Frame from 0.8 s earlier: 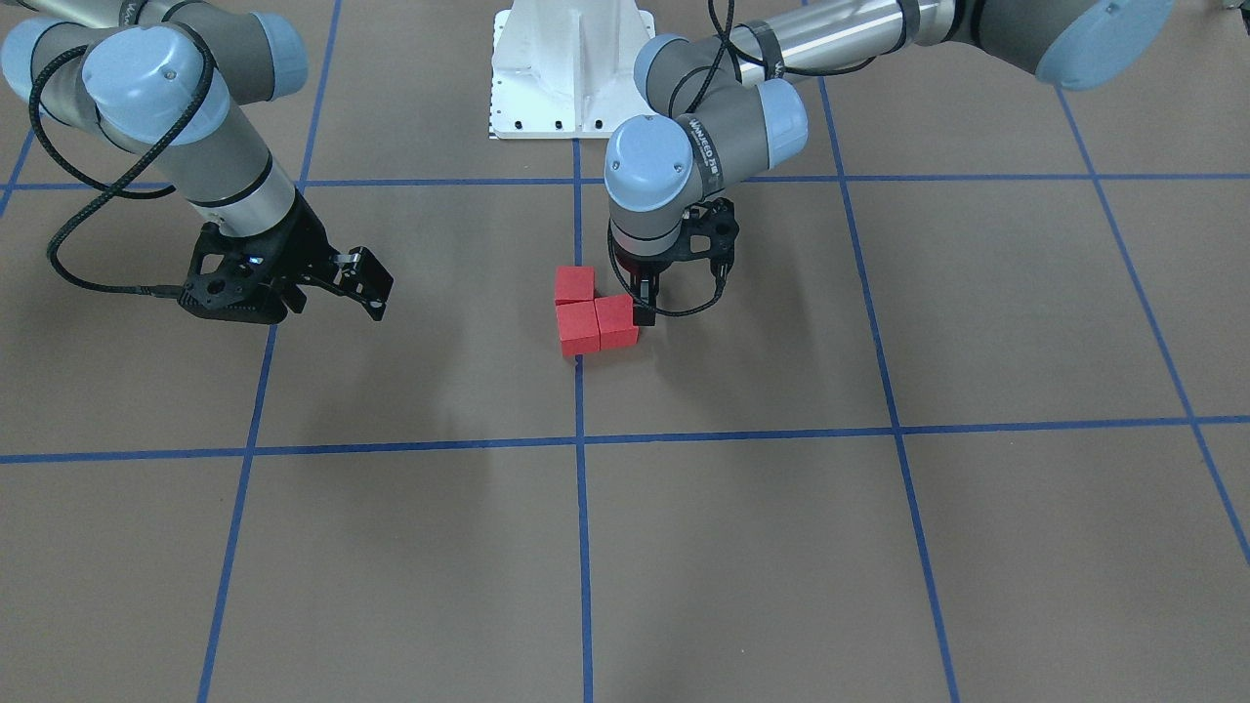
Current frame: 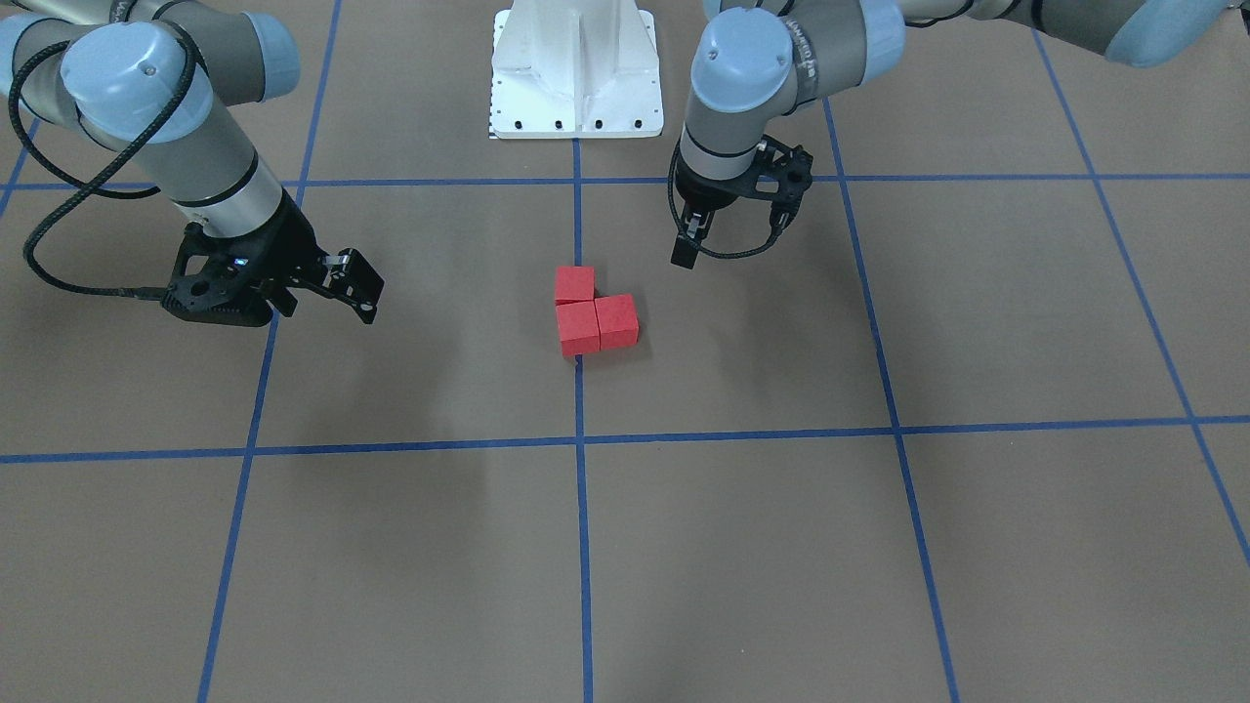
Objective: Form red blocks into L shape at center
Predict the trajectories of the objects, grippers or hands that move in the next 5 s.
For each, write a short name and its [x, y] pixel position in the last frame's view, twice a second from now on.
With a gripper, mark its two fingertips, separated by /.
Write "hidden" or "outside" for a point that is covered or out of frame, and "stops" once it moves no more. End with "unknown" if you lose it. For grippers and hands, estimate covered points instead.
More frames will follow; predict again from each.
robot's left gripper: [702, 207]/[682, 264] [835, 215]/[794, 260] [1054, 231]/[985, 254] outside/[1179, 261] outside outside stops
robot's right gripper: [368, 318]/[294, 313] [269, 337]/[191, 331] [56, 337]/outside outside outside outside outside outside outside outside outside

